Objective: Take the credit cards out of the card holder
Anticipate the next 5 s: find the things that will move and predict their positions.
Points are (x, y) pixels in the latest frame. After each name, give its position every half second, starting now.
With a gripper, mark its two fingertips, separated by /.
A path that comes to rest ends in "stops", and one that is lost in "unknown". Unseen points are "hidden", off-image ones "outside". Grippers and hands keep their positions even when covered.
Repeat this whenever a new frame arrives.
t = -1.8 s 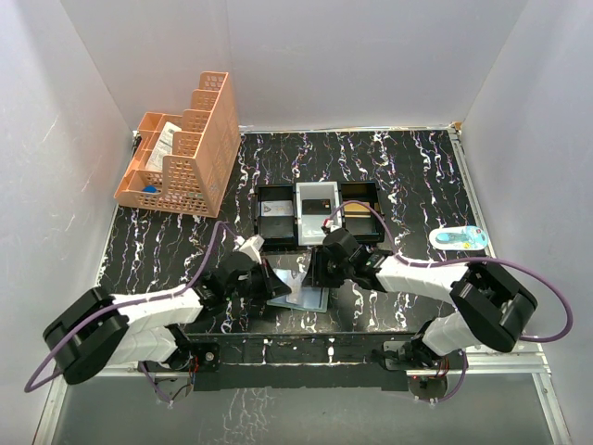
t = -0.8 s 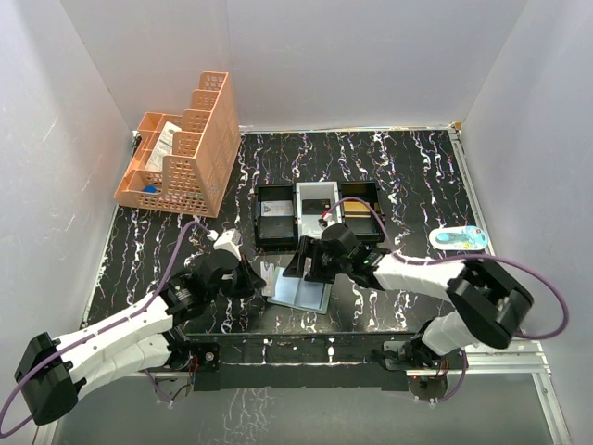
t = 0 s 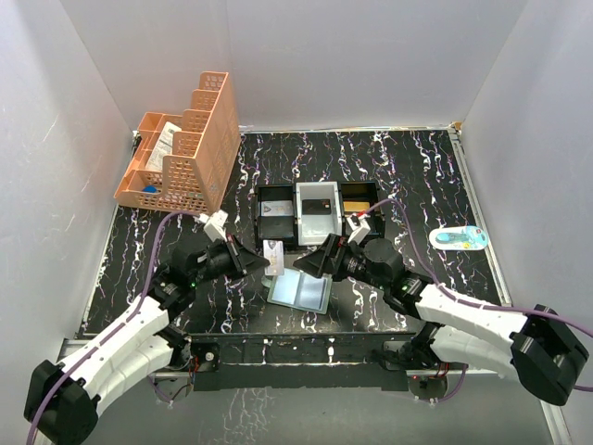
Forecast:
silver credit card: (273, 258) (286, 266) (288, 267) (288, 267) (296, 260) (301, 243) (307, 226) hidden hidden hidden hidden
robot's left gripper: (269, 262)/(269, 261) (279, 270)/(279, 270) (280, 272)/(280, 272) (280, 273)/(280, 273) (260, 262)/(277, 260) (214, 249)/(246, 245) (187, 242)/(221, 237) (172, 244)/(207, 236) (161, 246)/(197, 235) stops
robot's right gripper: (294, 262)/(311, 264) (287, 270)/(293, 271) (286, 268)/(288, 268) (287, 268)/(287, 268) (296, 260)/(297, 260) (314, 252)/(315, 251) (306, 228)/(307, 227) (281, 219)/(282, 217) (271, 210)/(272, 209) (274, 208)/(275, 206) (278, 209)/(278, 207)

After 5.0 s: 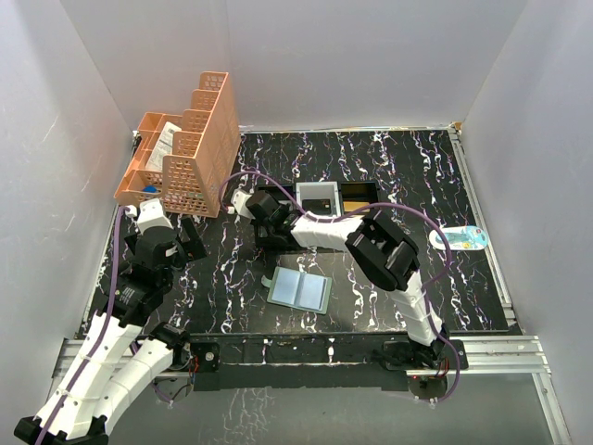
robot's left gripper: (161, 247)/(197, 236) (162, 247)/(198, 236) (162, 246)/(199, 237) (163, 246)/(200, 237) (169, 244)/(205, 236) (226, 246)/(253, 249) (270, 277)/(290, 280) (271, 284)/(286, 285) (274, 294)/(277, 294) (275, 298)/(278, 298) (276, 299)/(279, 299)
robot's right gripper: (278, 209)/(279, 207) (278, 207)/(279, 205) (276, 211)/(280, 203) (272, 213)/(278, 203) (265, 195)/(283, 180) (307, 252)/(323, 254) (311, 278)/(322, 282) (312, 286)/(322, 290) (313, 289)/(321, 291) (304, 294)/(312, 296) (295, 292)/(303, 294)

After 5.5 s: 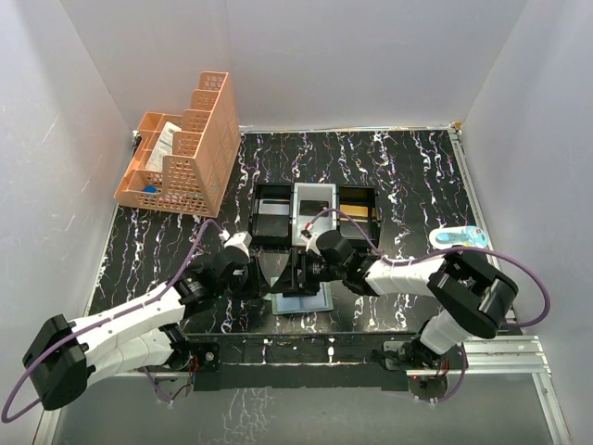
robot's left gripper: (262, 289)/(270, 288) (272, 287)/(286, 287) (273, 295)/(288, 295) (273, 300)/(280, 300) (275, 300)/(280, 300) (275, 300)/(279, 300) (274, 300)/(278, 300) (272, 298)/(276, 298) (268, 294)/(277, 294) (282, 292)/(292, 292) (285, 294)/(295, 293)
robot's right gripper: (271, 290)/(282, 293) (303, 271)/(318, 274) (311, 282)/(324, 284) (310, 286)/(320, 288) (312, 286)/(317, 287) (299, 283)/(302, 283) (290, 287)/(292, 288) (287, 288)/(291, 289) (289, 282)/(298, 284) (301, 286)/(310, 289) (298, 288)/(307, 291)

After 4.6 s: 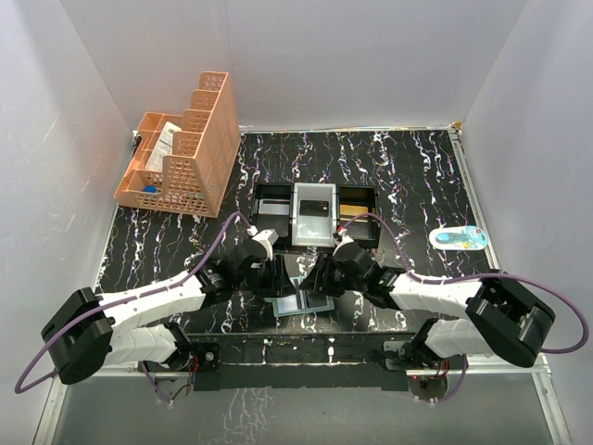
silver card with black stripe: (292, 296) (292, 296) (292, 296) (292, 295) (292, 294) (293, 293) (293, 293) (293, 293) (293, 293) (297, 291) (301, 283)
robot's left gripper: (284, 291)/(295, 291) (284, 297)/(293, 296) (282, 299)/(286, 299) (281, 299)/(284, 299) (280, 299)/(283, 299) (279, 298)/(284, 298) (287, 291)/(292, 291) (283, 297)/(286, 297) (284, 297)/(286, 297) (280, 297)/(283, 297) (276, 295)/(280, 295)
robot's right gripper: (300, 286)/(309, 289) (297, 288)/(306, 291) (297, 290)/(304, 292) (297, 291)/(300, 292) (300, 291)/(301, 291) (303, 289)/(304, 290) (302, 289)/(303, 290) (299, 290)/(301, 290) (295, 293)/(298, 294) (299, 291)/(300, 291) (303, 283)/(304, 283)

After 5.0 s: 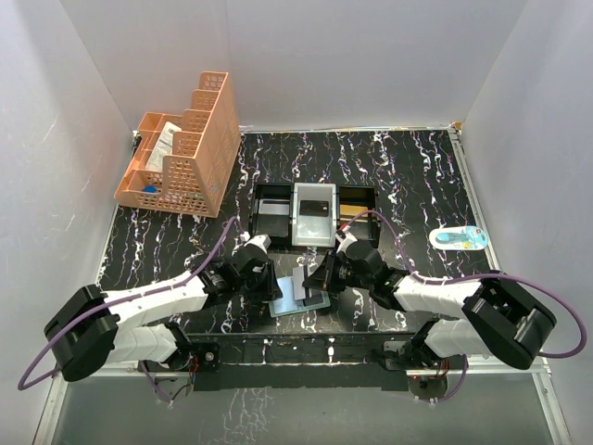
silver card with black stripe: (301, 283) (299, 282) (294, 237) (275, 219) hidden hidden hidden hidden hidden hidden hidden
robot's left gripper: (276, 294)/(281, 294) (254, 271)/(285, 273) (211, 250)/(244, 248) (185, 246)/(220, 240) stops
robot's right gripper: (303, 283)/(304, 283) (301, 282)/(302, 282) (295, 239)/(296, 239) (269, 217)/(270, 216) (271, 215)/(272, 213) (273, 205)/(274, 204) (277, 207)/(277, 204) (276, 209)/(277, 202) (275, 214)/(278, 200) stops

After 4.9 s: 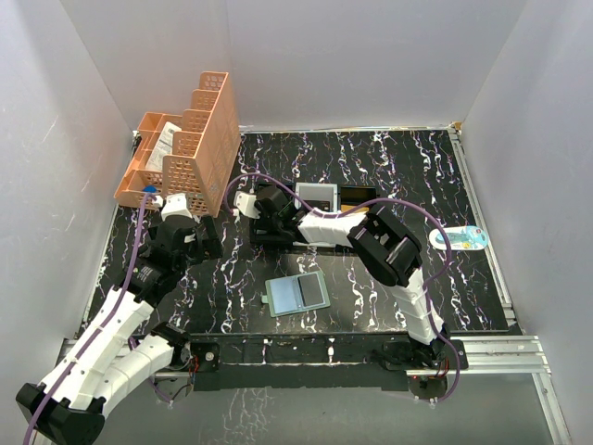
robot's left gripper: (181, 247)/(216, 240) (181, 247)/(217, 240) (181, 246)/(217, 240) (204, 247)/(238, 246) (230, 247)/(256, 241) (277, 276)/(297, 270) (286, 286)/(303, 282) (288, 285)/(301, 281) (295, 293)/(303, 291) (299, 293)/(306, 291) (291, 292)/(301, 289)
robot's right gripper: (273, 216)/(279, 197) (265, 207)/(274, 187) (285, 196)/(318, 181) (304, 237)/(332, 232) (309, 268)/(331, 267) (311, 284)/(326, 286) (310, 283)/(322, 285) (309, 284)/(319, 286) (309, 285)/(317, 286) stops

